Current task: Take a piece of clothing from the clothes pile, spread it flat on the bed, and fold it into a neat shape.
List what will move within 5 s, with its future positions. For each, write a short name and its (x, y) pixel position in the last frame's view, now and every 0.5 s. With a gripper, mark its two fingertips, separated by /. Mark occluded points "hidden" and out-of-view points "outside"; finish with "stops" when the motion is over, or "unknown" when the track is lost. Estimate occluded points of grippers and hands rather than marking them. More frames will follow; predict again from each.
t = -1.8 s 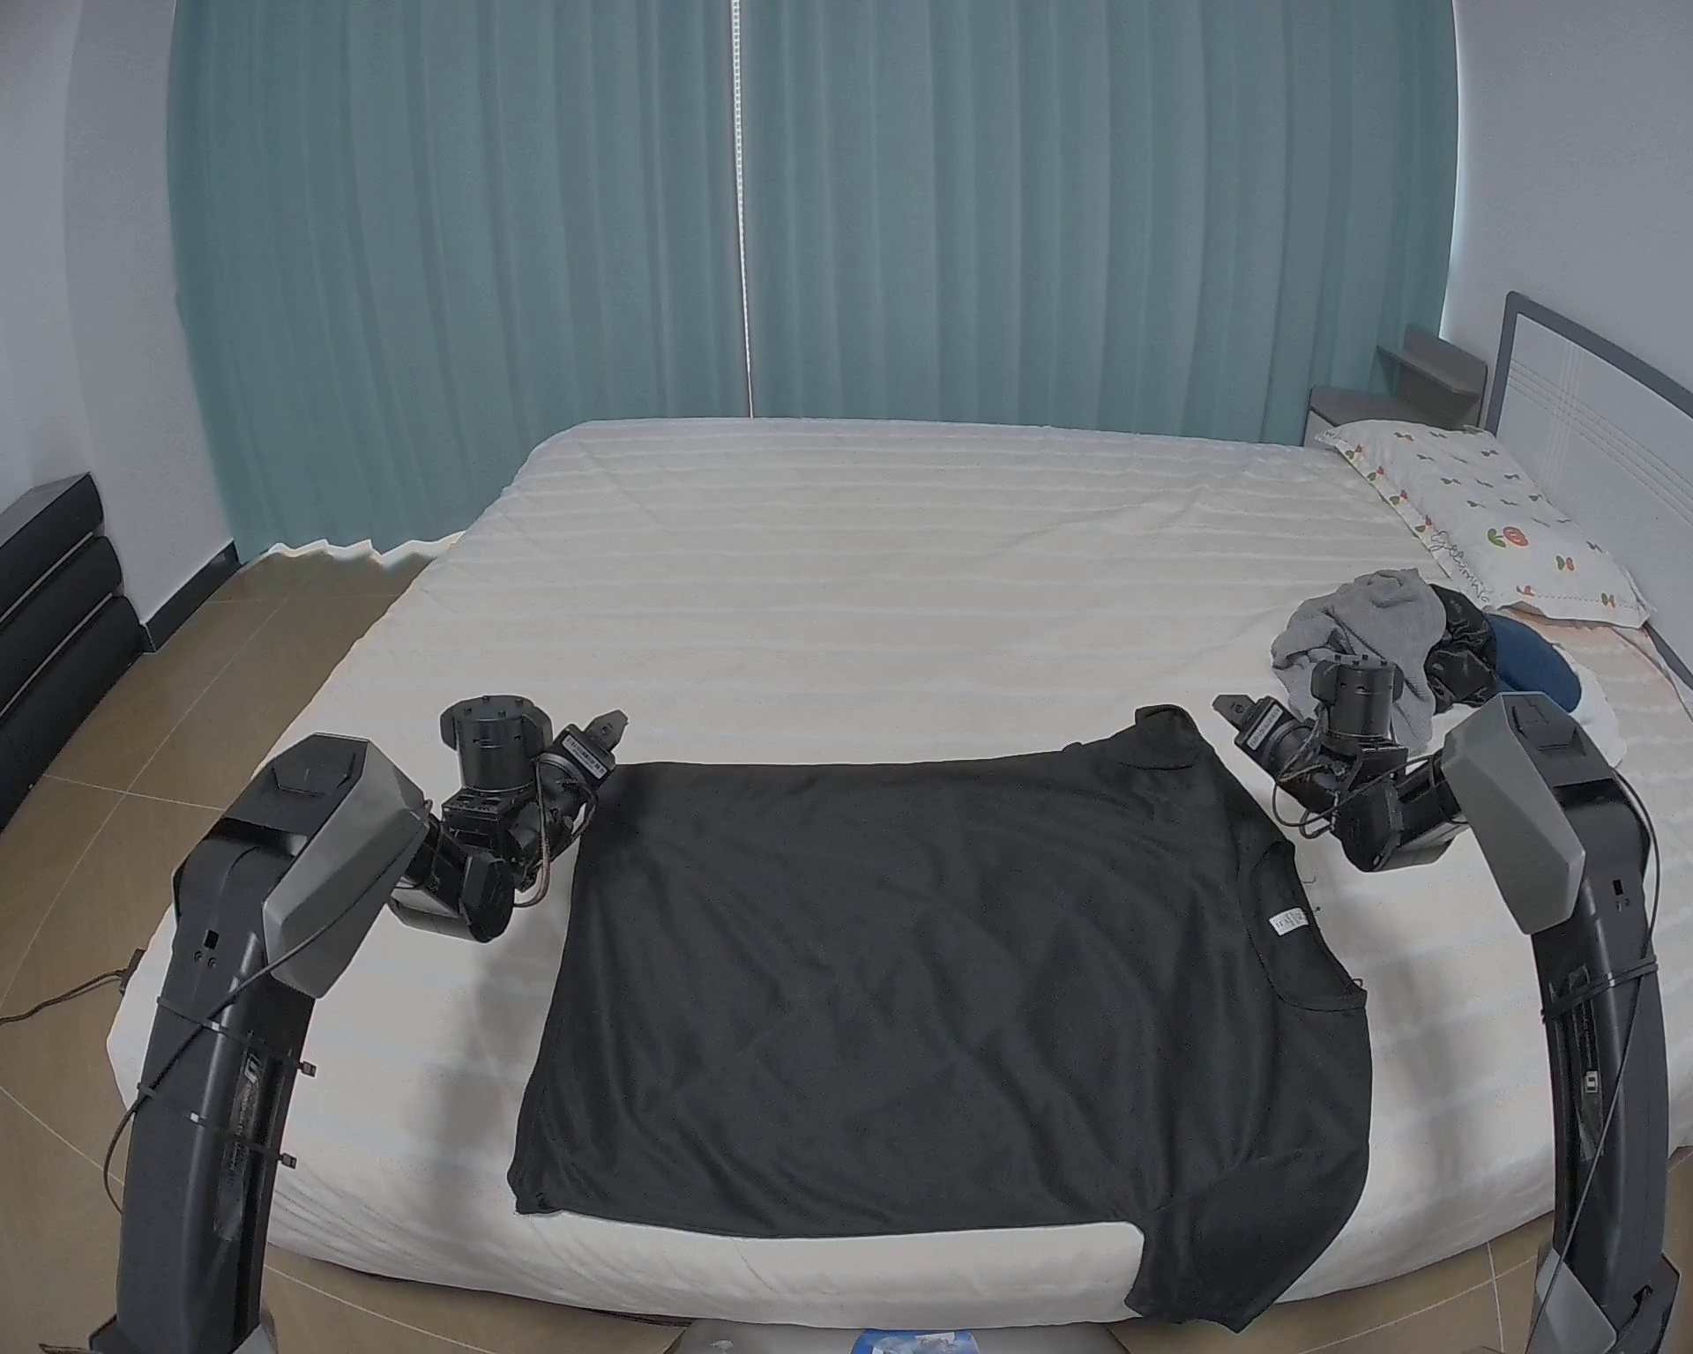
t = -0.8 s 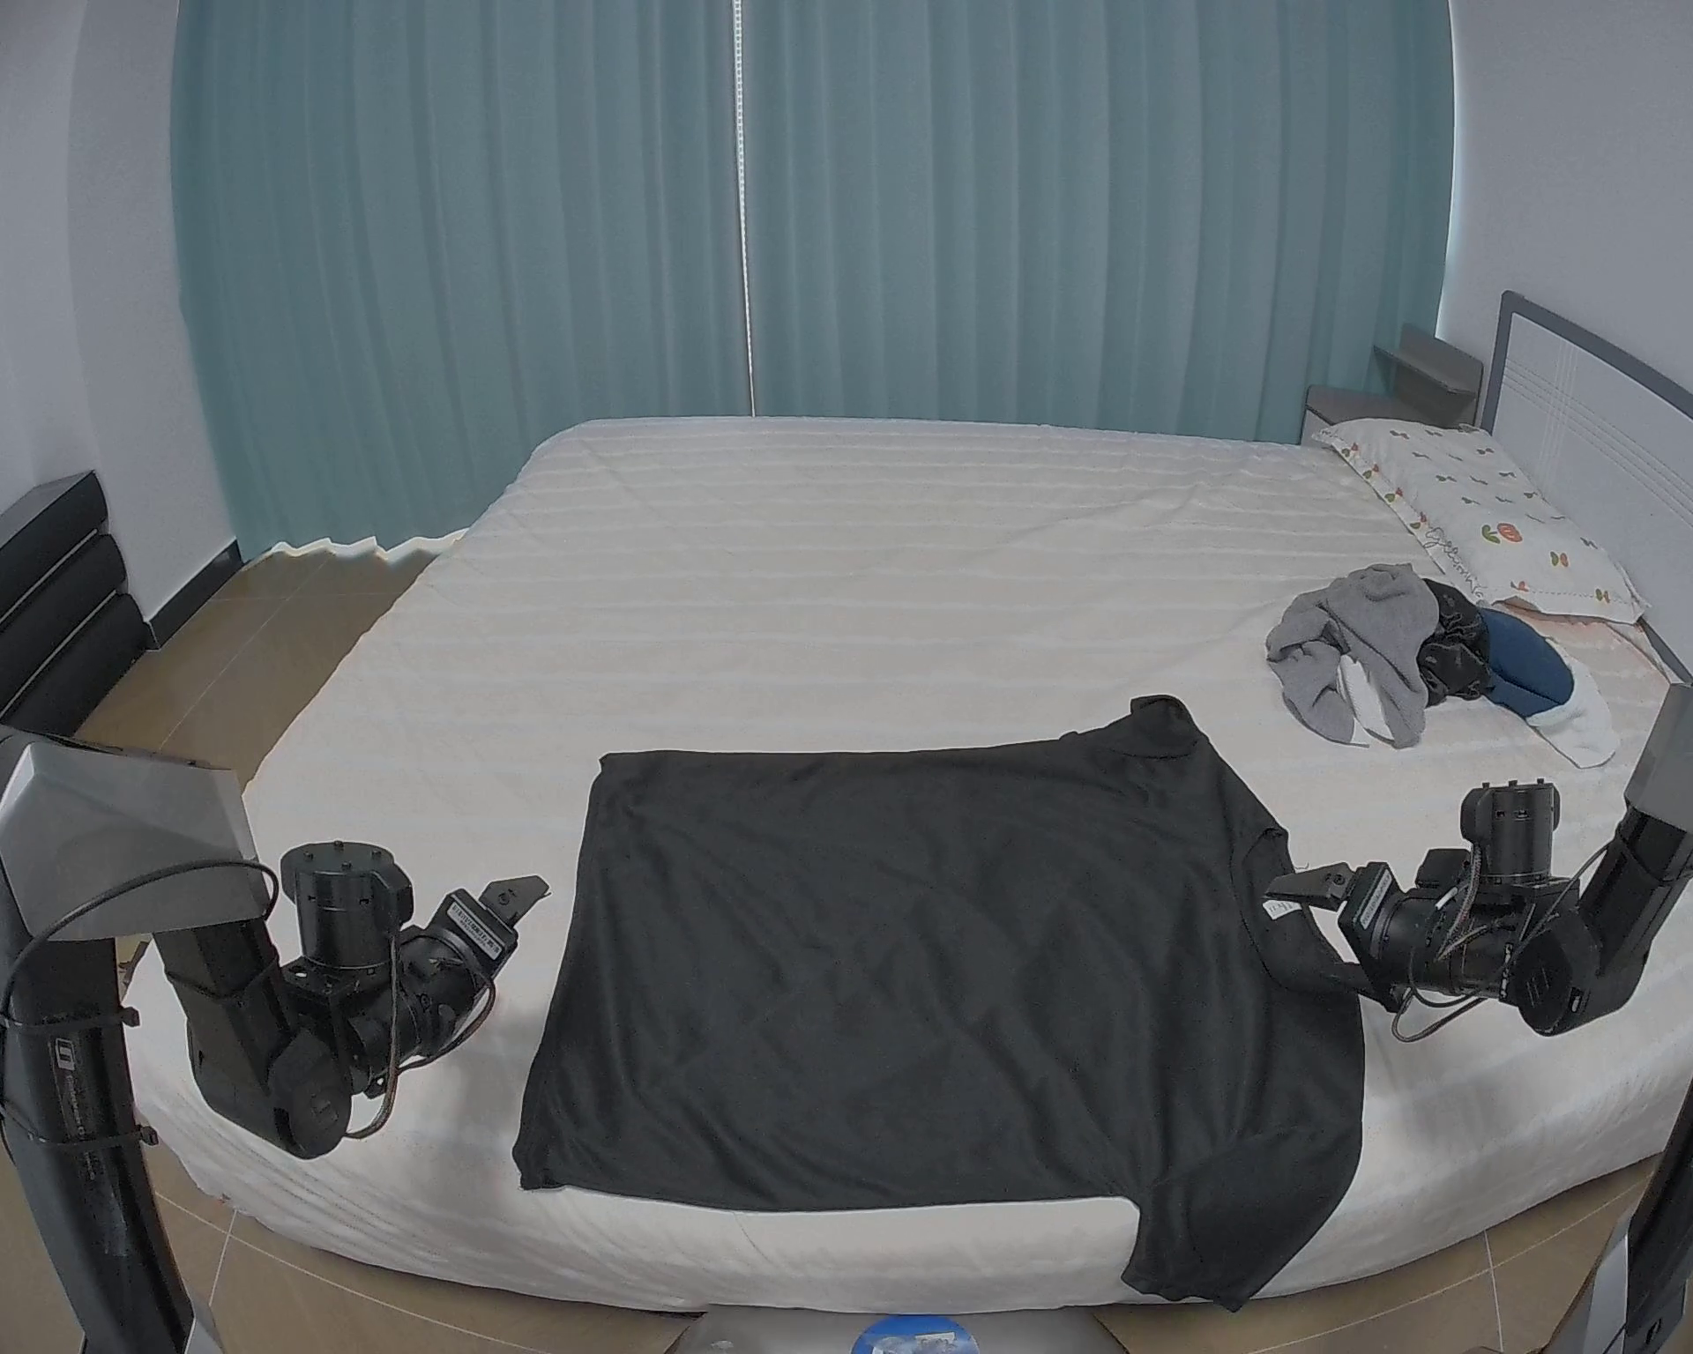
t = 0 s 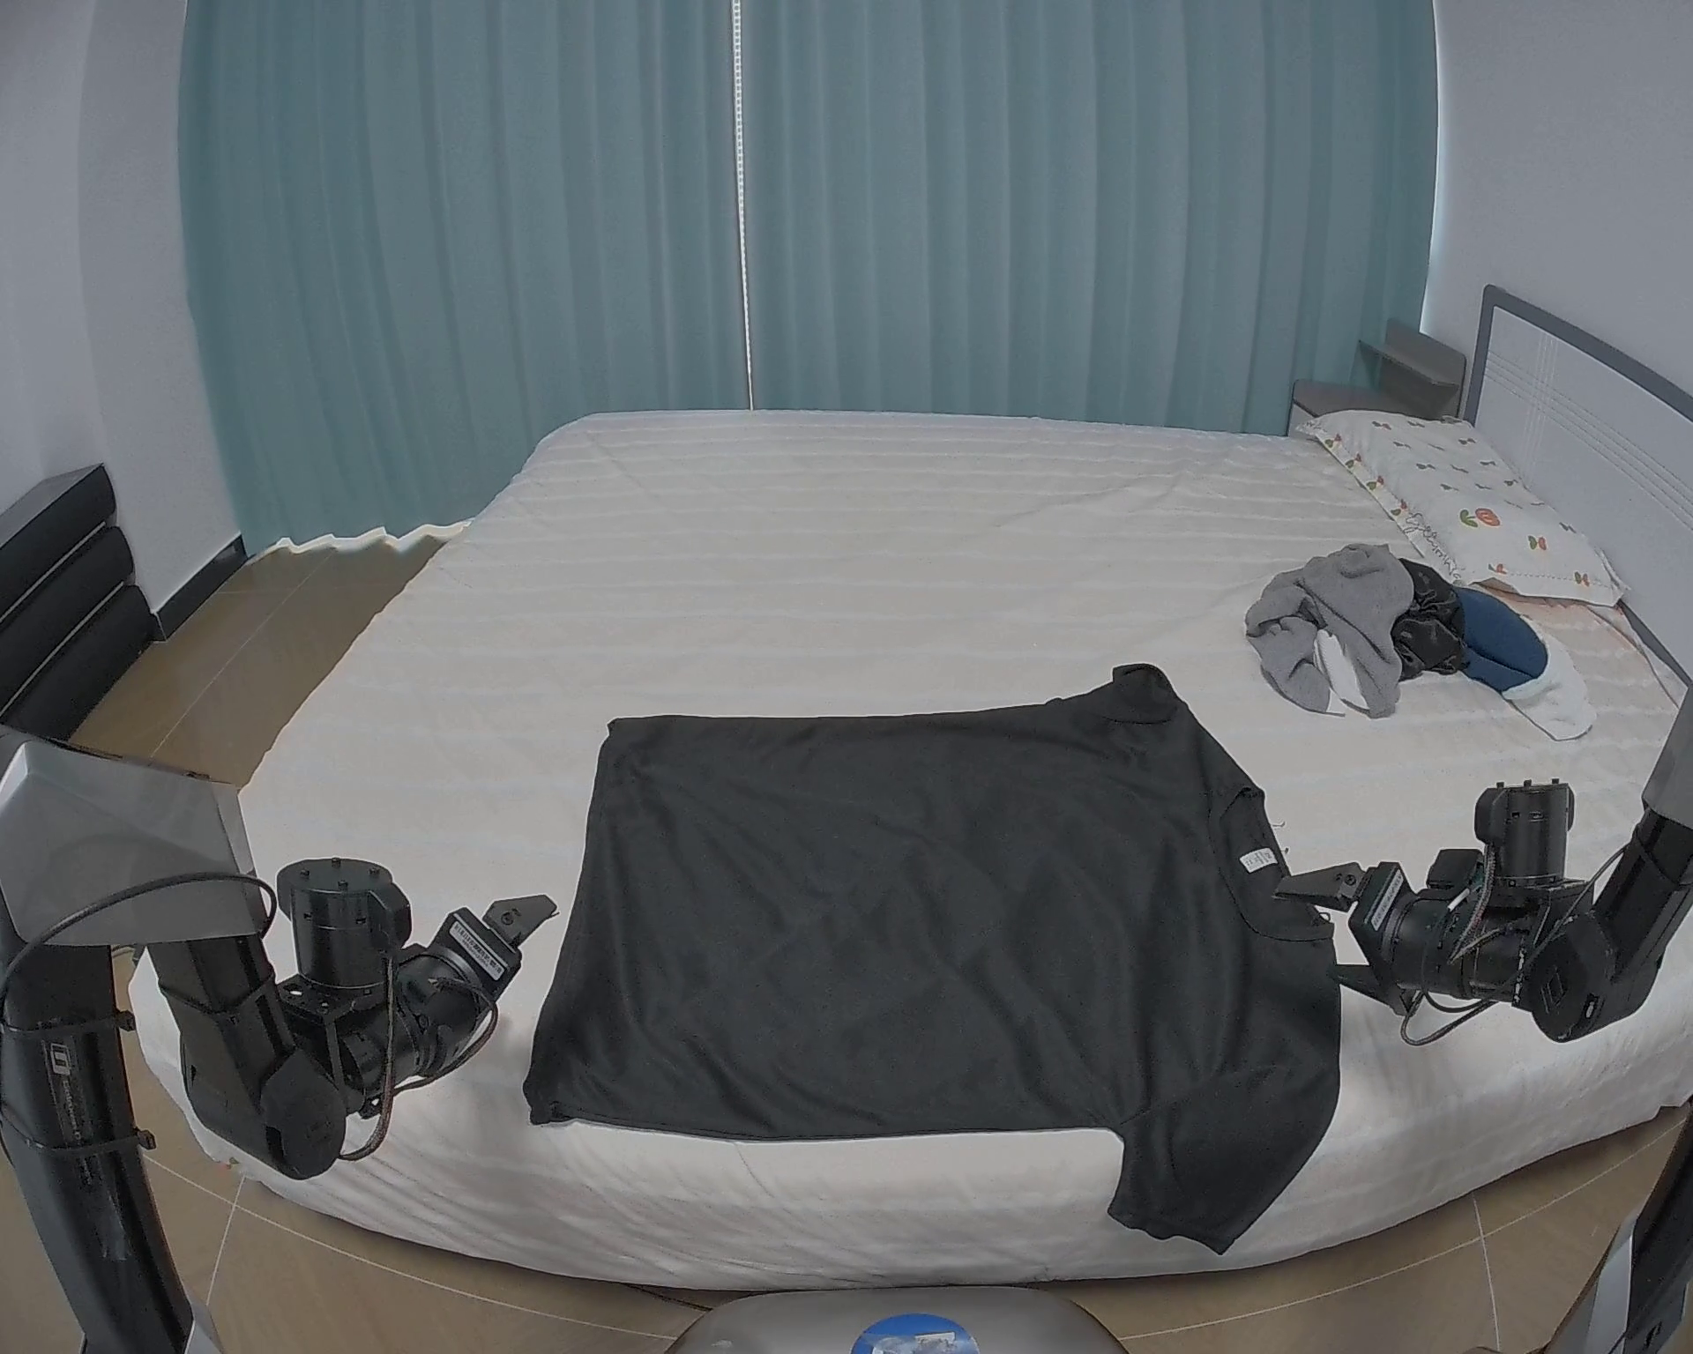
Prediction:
black T-shirt: (947, 931) (870, 931) (854, 947) (854, 920) stops
robot's left gripper: (491, 996)/(553, 910) (485, 985)/(547, 897) (468, 996)/(532, 908) (437, 1031)/(500, 946) (433, 1077)/(506, 1002) (429, 1093)/(501, 1027) (439, 1086)/(444, 1083) (437, 1085)/(442, 1082) (437, 1084)/(442, 1080) (437, 1086)/(442, 1083) (436, 1101)/(441, 1098)
robot's right gripper: (1289, 877)/(1338, 957) (1290, 875)/(1340, 953) (1233, 893)/(1291, 965) (1224, 912)/(1282, 982) (1233, 919)/(1290, 989) (1235, 919)/(1293, 989) (1238, 924)/(1297, 994) (1215, 971)/(1284, 1027) (1193, 960)/(1264, 1014) (1234, 998)/(1238, 1001) (1277, 1026)/(1282, 1028)

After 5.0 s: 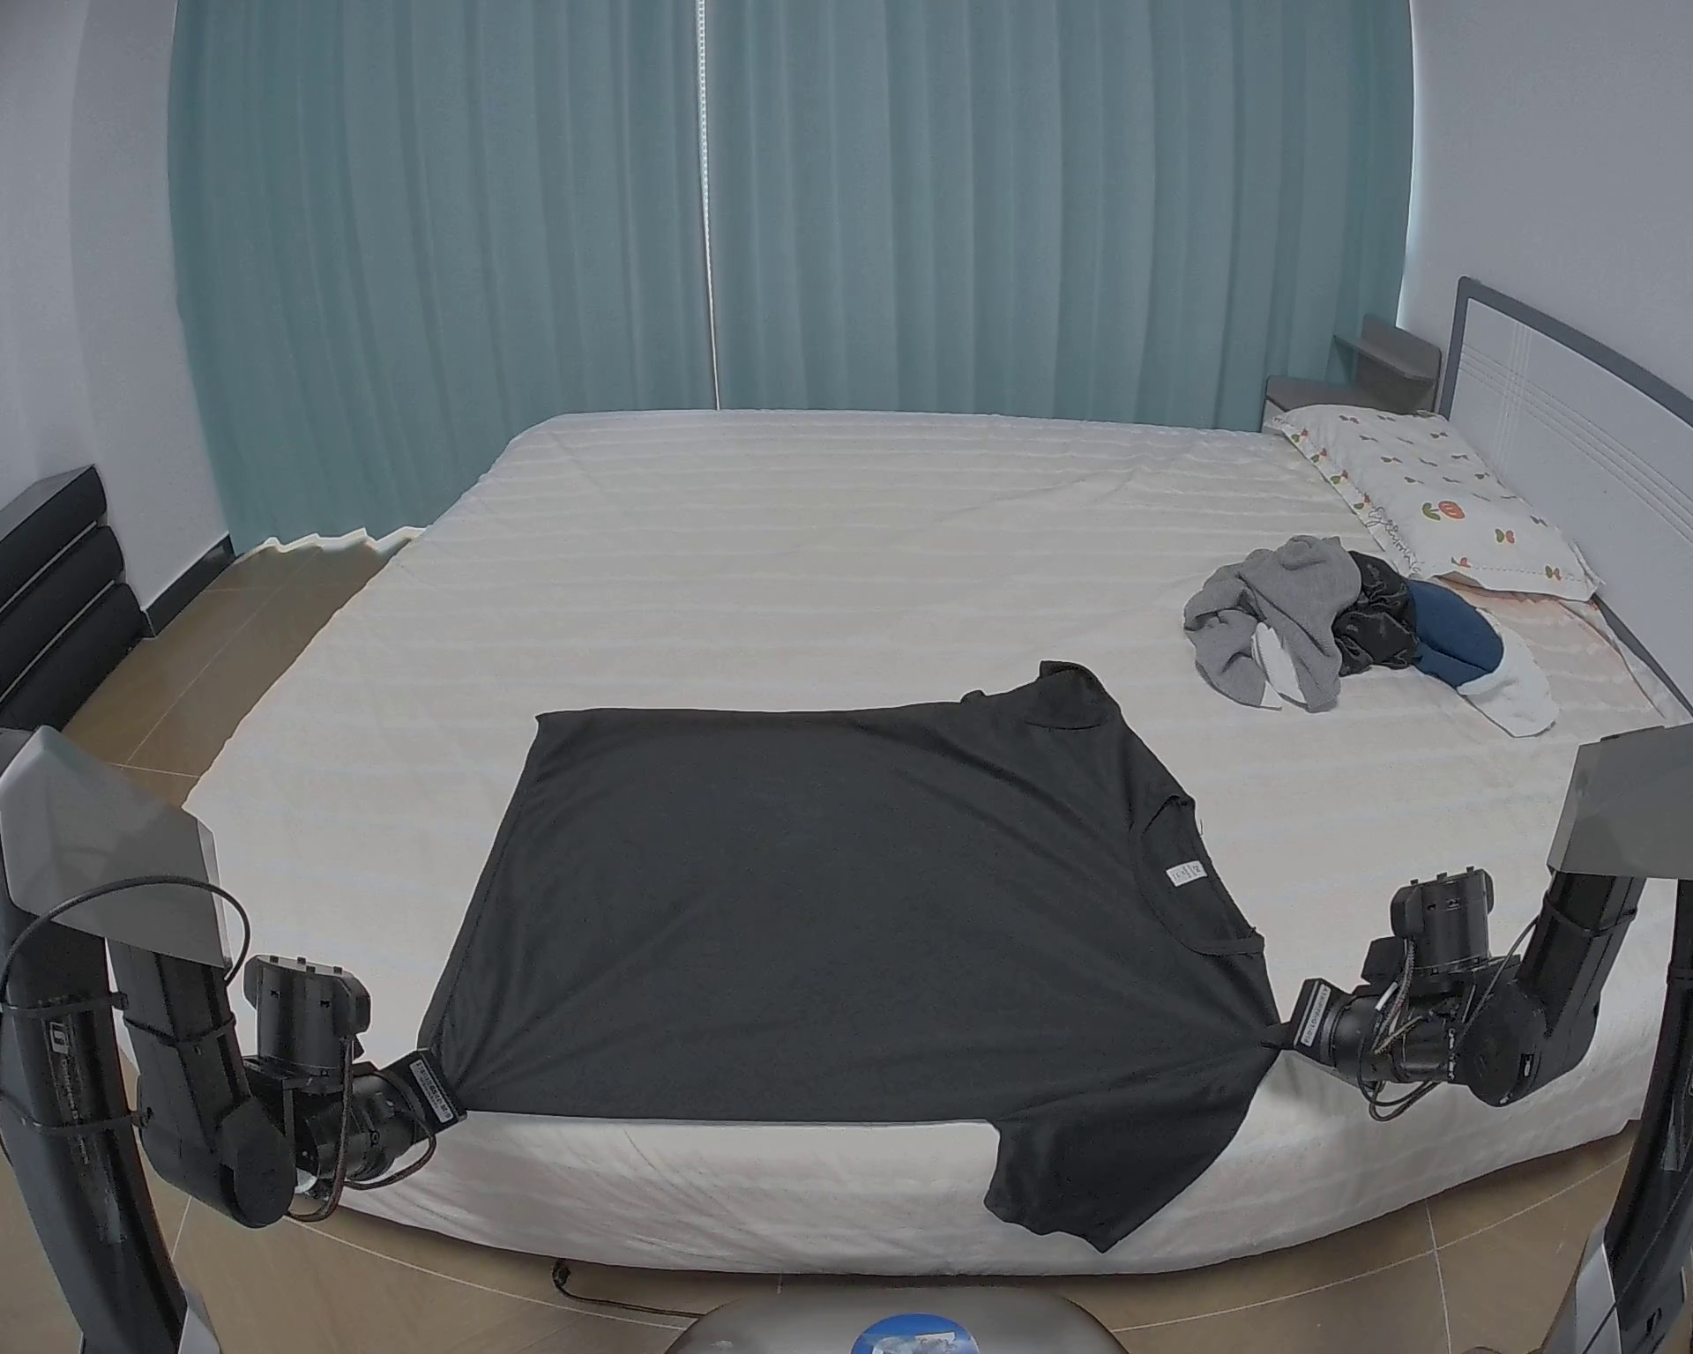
black T-shirt: (860, 923) (863, 930) (873, 935) (894, 939) (915, 943) (925, 969) (928, 1010) (928, 1018) (931, 1041) stops
robot's left gripper: (436, 1101)/(441, 1098) (433, 1112)/(441, 1108) (380, 1081)/(471, 1034) (361, 1042)/(443, 982) (364, 1042)/(445, 982) (370, 1046)/(450, 985) (388, 1051)/(463, 983) (410, 1064)/(482, 993) (424, 1073)/(495, 1000) (428, 1082)/(500, 1010) (430, 1086)/(502, 1015)
robot's right gripper: (1277, 1026)/(1282, 1028) (1278, 1024)/(1290, 1031) (1268, 926)/(1333, 987) (1286, 867)/(1333, 949) (1290, 852)/(1336, 935) (1264, 833)/(1314, 914) (1193, 742)/(1260, 815) (1148, 725)/(1228, 769) (1131, 713)/(1210, 753) (1142, 723)/(1208, 759) (1196, 744)/(1200, 746)

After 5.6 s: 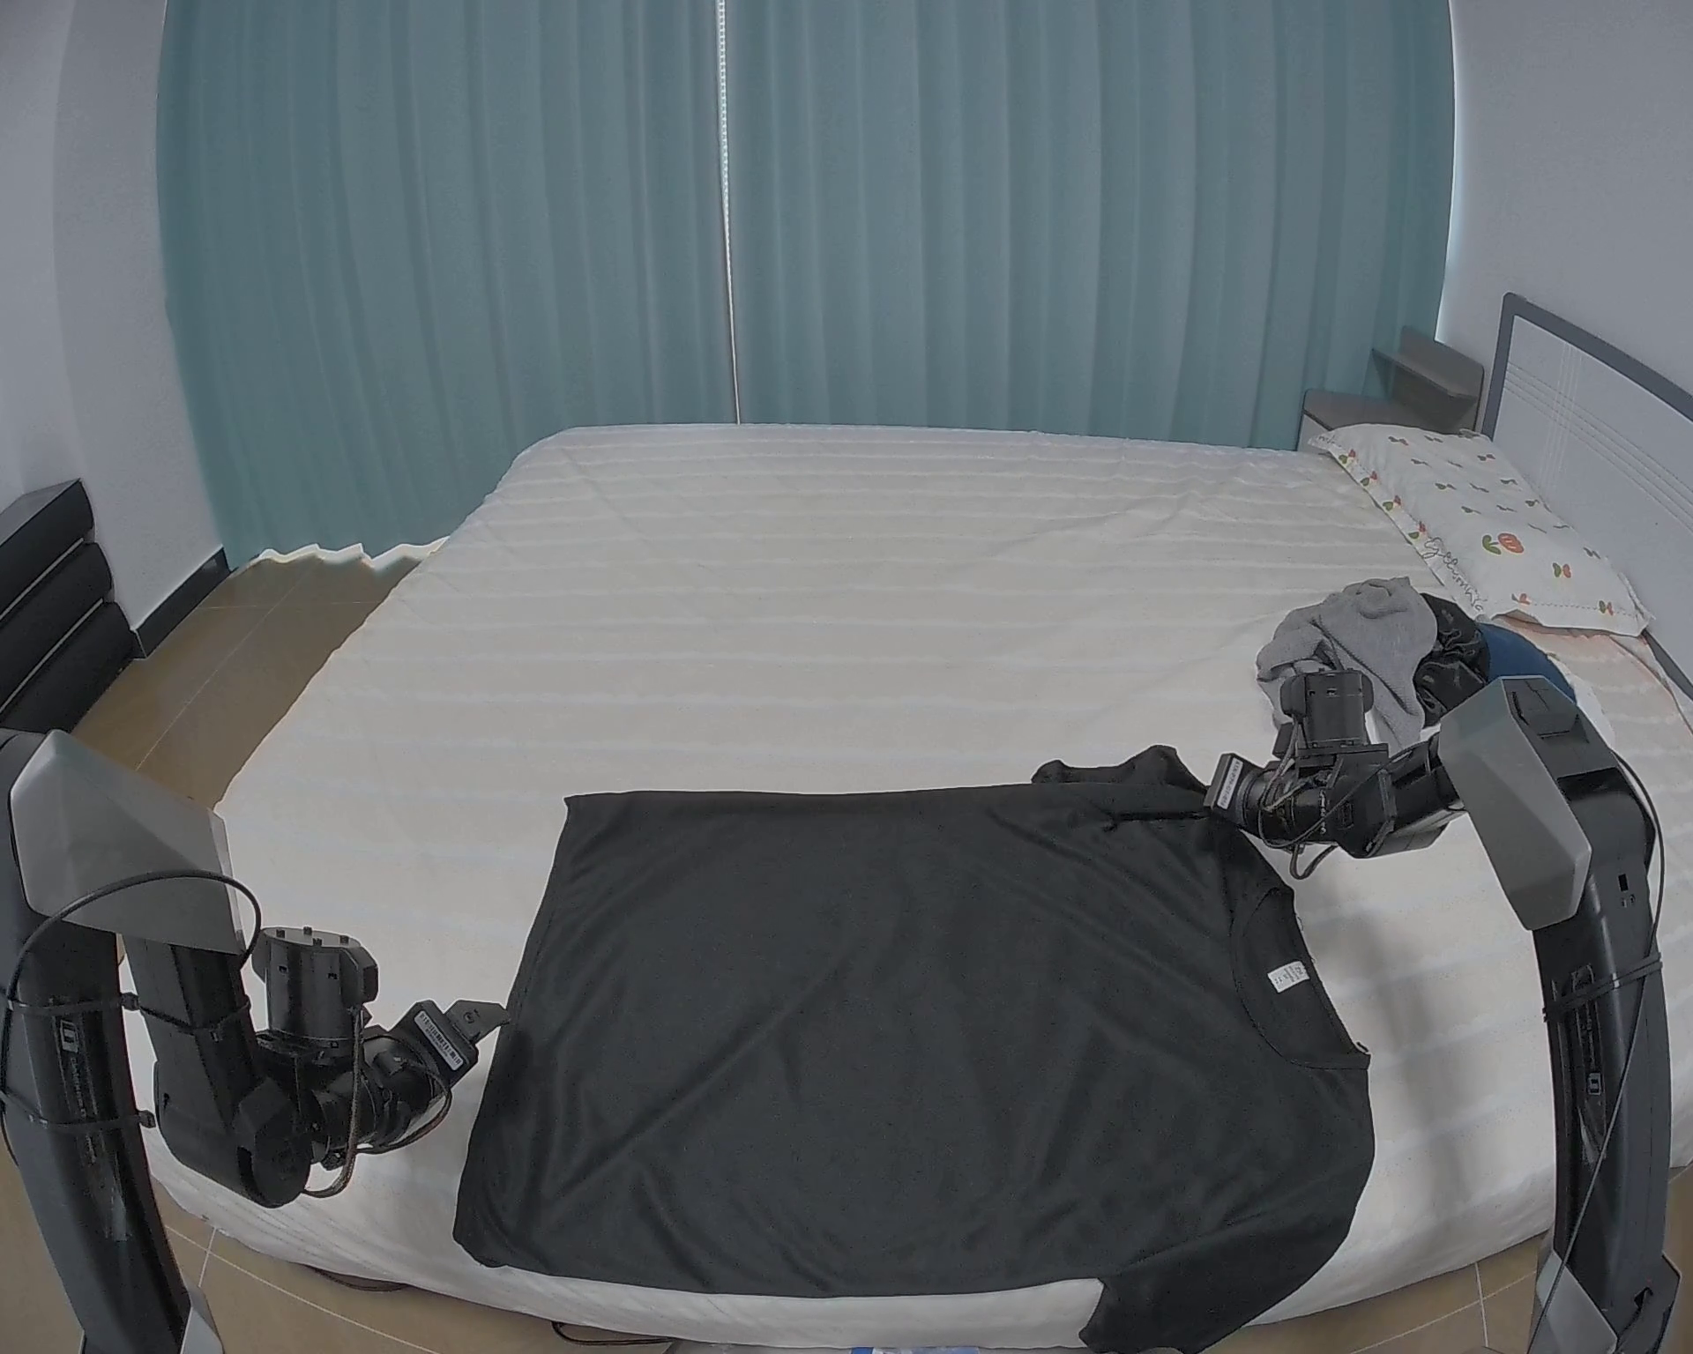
robot's left gripper: (430, 1087)/(502, 1017) (430, 1088)/(502, 1018) (430, 1088)/(503, 1018) (432, 1090)/(504, 1020) (433, 1087)/(505, 1017) (443, 1020)/(513, 948) (491, 845)/(557, 769) (550, 802)/(614, 732) (585, 764)/(591, 757) stops
robot's right gripper: (1219, 801)/(1223, 803) (1205, 824)/(1253, 838) (1177, 726)/(1255, 769) (1139, 726)/(1216, 767) (1169, 755)/(1174, 757) (1184, 707)/(1187, 710) (1188, 701)/(1192, 703) (1195, 687)/(1199, 690) (1196, 656)/(1200, 659) (1191, 642)/(1195, 644) (1154, 698)/(1224, 736)

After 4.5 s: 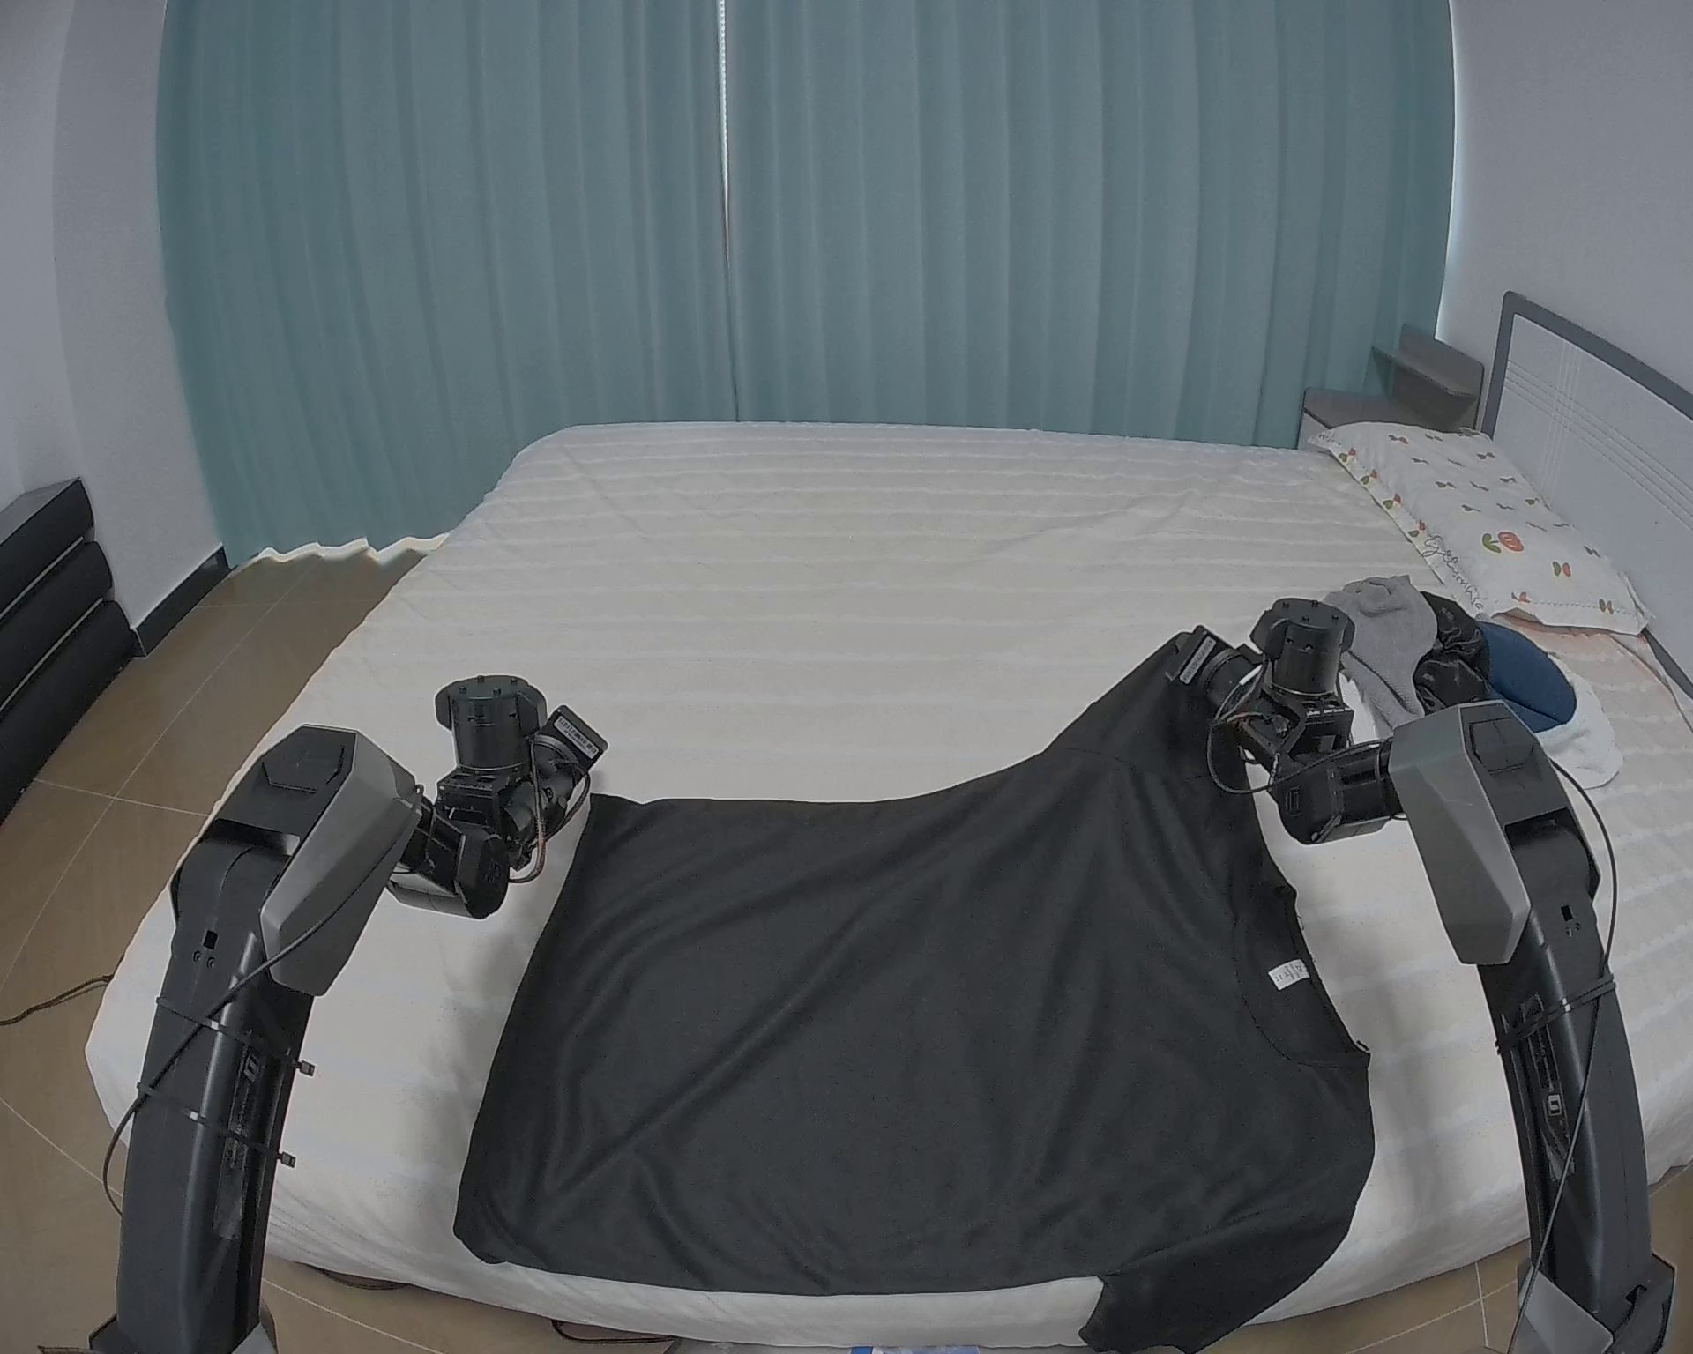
robot's left gripper: (579, 745)/(582, 741) (582, 752)/(585, 748) (600, 757)/(602, 753) (614, 767)/(618, 763) (580, 791)/(638, 724) (586, 802)/(652, 742) (584, 752)/(588, 748) (568, 751)/(576, 743) (571, 808)/(630, 744) (609, 800)/(613, 795) (582, 775)/(585, 771)
robot's right gripper: (1191, 642)/(1195, 644) (1154, 698)/(1224, 736) (1204, 667)/(1267, 722) (1277, 695)/(1324, 772) (1345, 762)/(1373, 852) (1338, 784)/(1361, 874) stops

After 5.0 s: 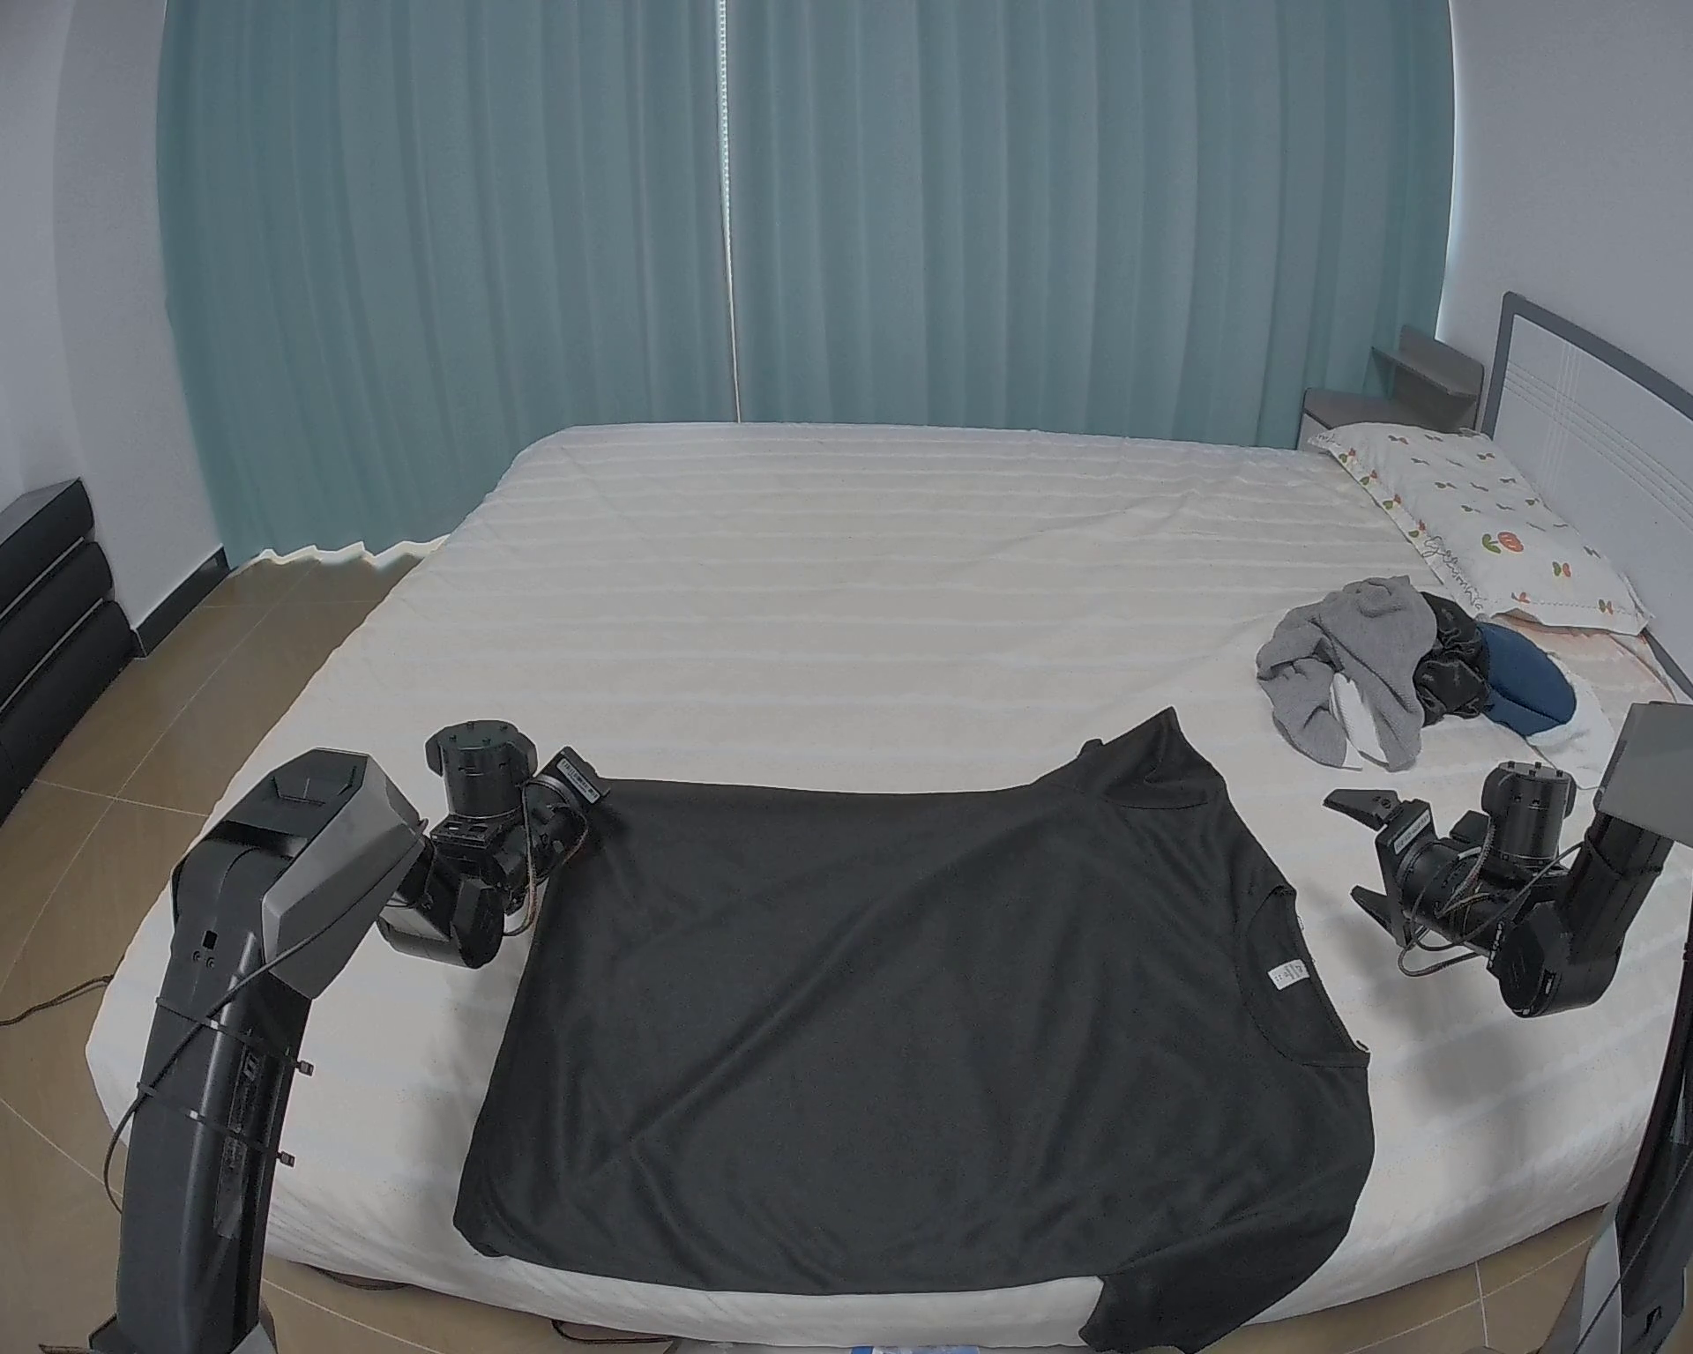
black T-shirt: (928, 1039) (924, 1036) (921, 1031) (922, 1018) (923, 1005) (922, 958) (920, 926) stops
robot's left gripper: (582, 775)/(585, 771) (560, 762)/(564, 758) (550, 773)/(571, 751) (507, 806)/(566, 732) (469, 943)/(531, 857) (477, 1029)/(544, 954) (468, 1073)/(552, 1021) (492, 1079)/(579, 1030) (515, 1058)/(521, 1054) (507, 1054)/(513, 1051) (505, 1046)/(510, 1042)
robot's right gripper: (1337, 790)/(1360, 880) (1336, 792)/(1359, 882) (1335, 794)/(1359, 883) (1328, 793)/(1355, 882) (1280, 873)/(1328, 951) (1270, 922)/(1323, 997) (1269, 926)/(1322, 1000) (1270, 923)/(1323, 998) (1273, 920)/(1325, 994) (1255, 962)/(1321, 1015) (1260, 982)/(1332, 1028)

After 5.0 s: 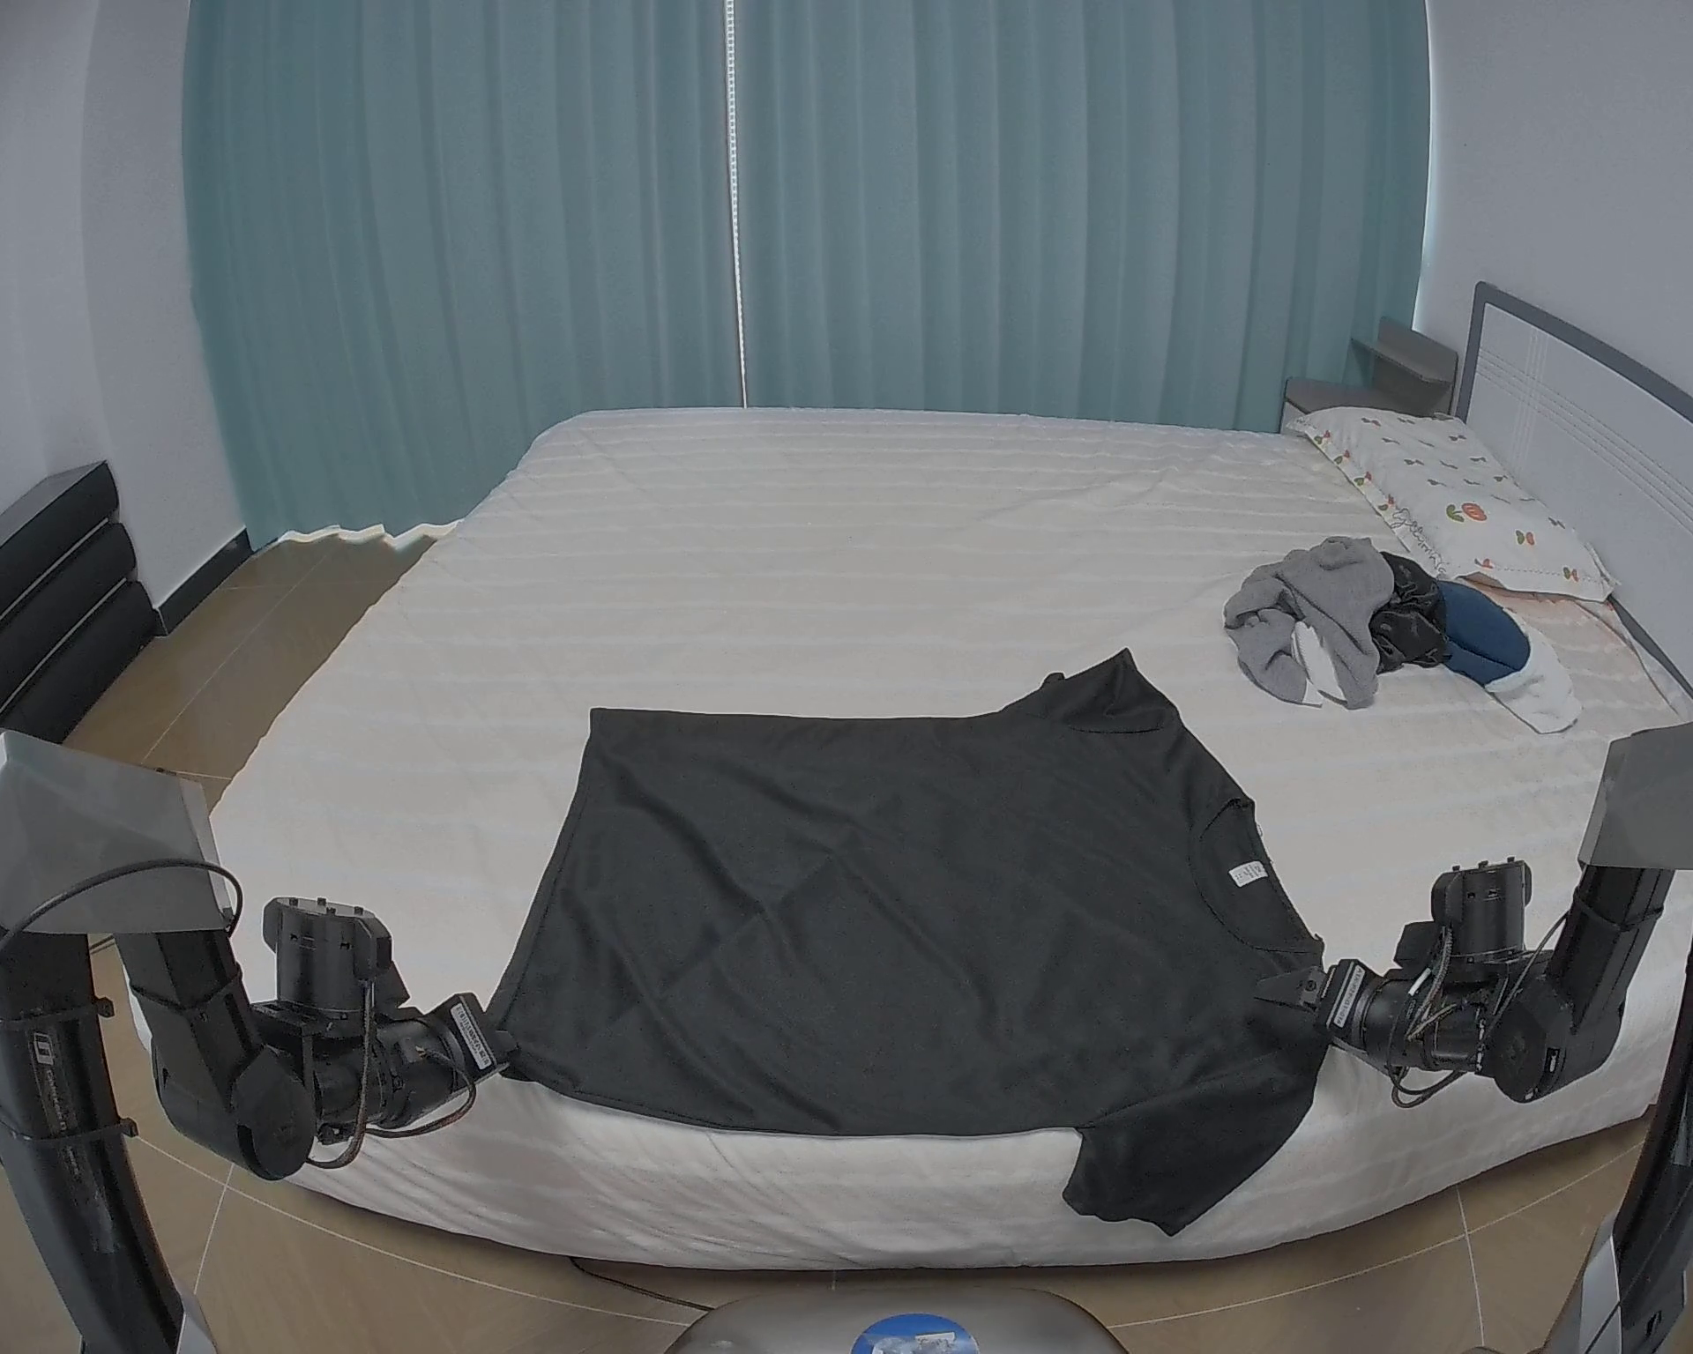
black T-shirt: (920, 926) (920, 924) (922, 919) (923, 911) (923, 910) (923, 910) (923, 910) (923, 915) (923, 919) (925, 937) (917, 963)
robot's left gripper: (505, 1046)/(510, 1042) (505, 1045)/(511, 1041) (504, 1042)/(510, 1038) (506, 1045)/(511, 1042) (505, 1045)/(511, 1042) (506, 1047)/(511, 1044) (506, 1049)/(511, 1045) (503, 1050)/(509, 1046) (477, 1061)/(483, 1059) (455, 1098)/(461, 1097) (445, 1135)/(452, 1136)
robot's right gripper: (1260, 982)/(1332, 1028) (1287, 999)/(1294, 1004) (1286, 929)/(1290, 932) (1257, 879)/(1278, 894) (1260, 889)/(1325, 943) (1245, 1021)/(1312, 1048) (1231, 1035)/(1285, 1051) (1286, 1048)/(1290, 1049) (1336, 1077)/(1340, 1078) (1351, 1120)/(1354, 1120) (1364, 1139)/(1367, 1139)

